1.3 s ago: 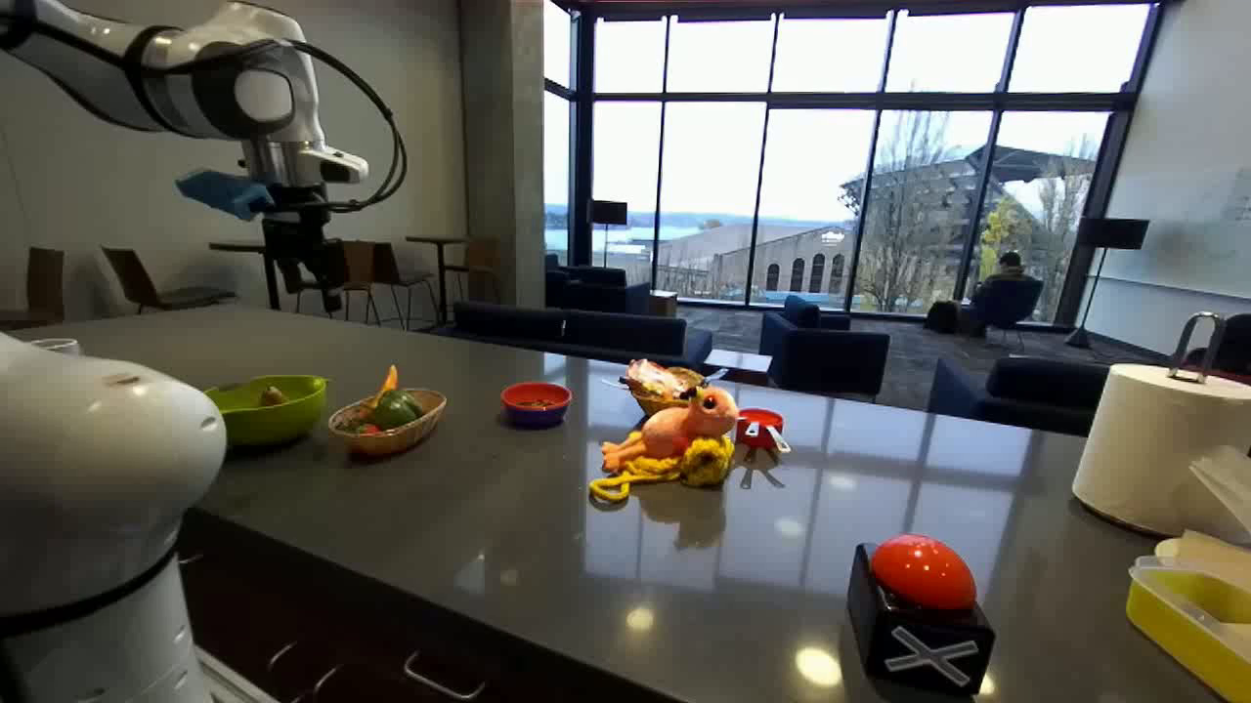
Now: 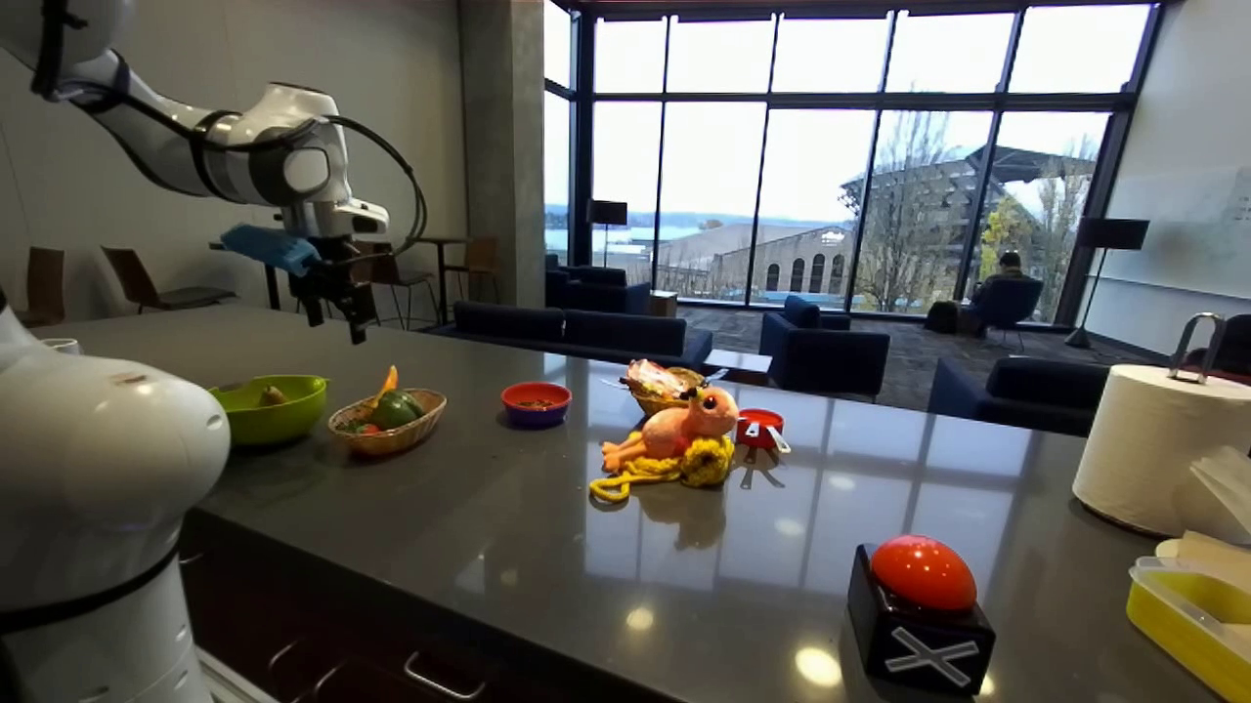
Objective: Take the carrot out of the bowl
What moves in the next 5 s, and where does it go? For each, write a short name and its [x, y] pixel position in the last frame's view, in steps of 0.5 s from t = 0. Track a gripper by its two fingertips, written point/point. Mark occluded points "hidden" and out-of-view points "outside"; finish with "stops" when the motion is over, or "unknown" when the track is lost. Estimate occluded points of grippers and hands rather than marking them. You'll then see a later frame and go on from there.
orange toy carrot with green leaves: [381, 396] [381, 396] [381, 396] [381, 396] [381, 396] [380, 399] [379, 399] [379, 395] [377, 377] [337, 349] [330, 347]
gripper: [359, 344]/[319, 328] [375, 360]/[330, 349] [401, 365]/[355, 359] [411, 373]/[364, 368] [410, 391]/[364, 384] [398, 402]/[370, 397] [395, 399]/[381, 397] [395, 390]/[381, 388] [395, 368]/[381, 366] [358, 338]/[344, 336] [300, 334]/[284, 332]

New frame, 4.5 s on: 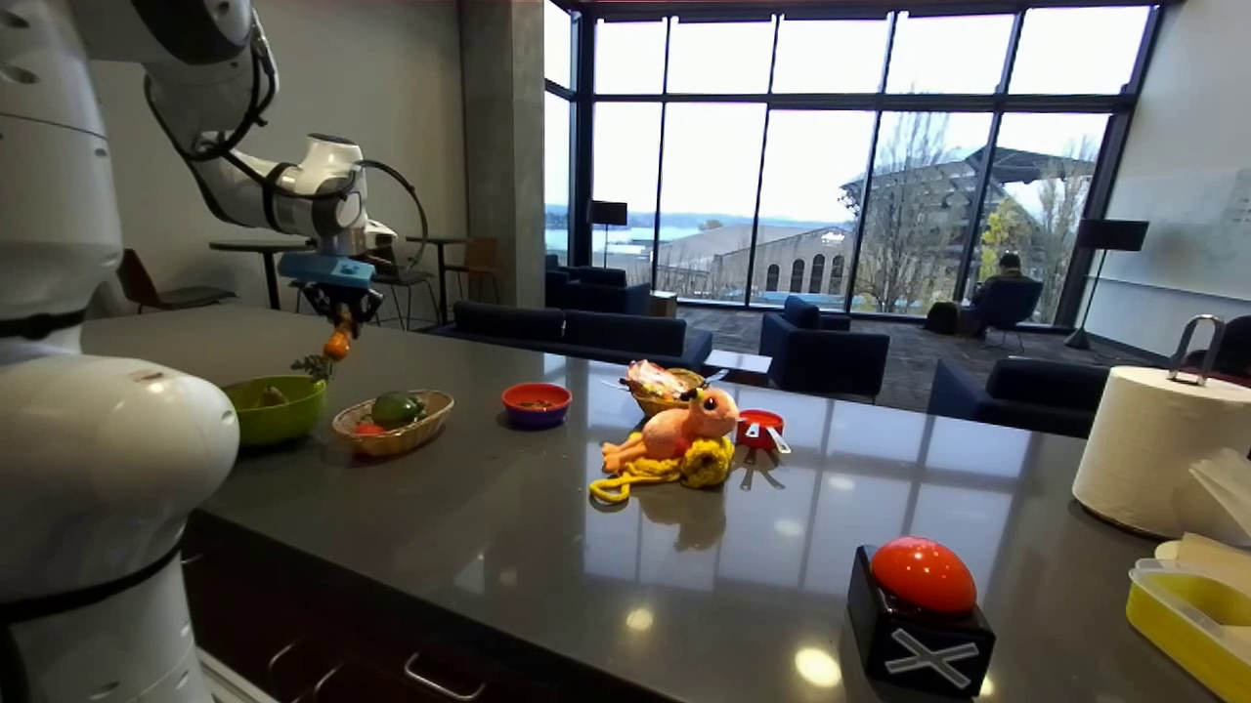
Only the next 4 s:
orange toy carrot with green leaves: [334, 348] [330, 347] [325, 346] [343, 350] [389, 372] [410, 405] [420, 429] [430, 454] [436, 469]
gripper: [354, 337]/[340, 335] [297, 334]/[281, 332] [300, 338]/[284, 337] [369, 335]/[354, 334] [424, 355]/[409, 354] [442, 394]/[428, 392] [457, 444]/[442, 443] [467, 444]/[439, 441] [441, 393]/[398, 380]

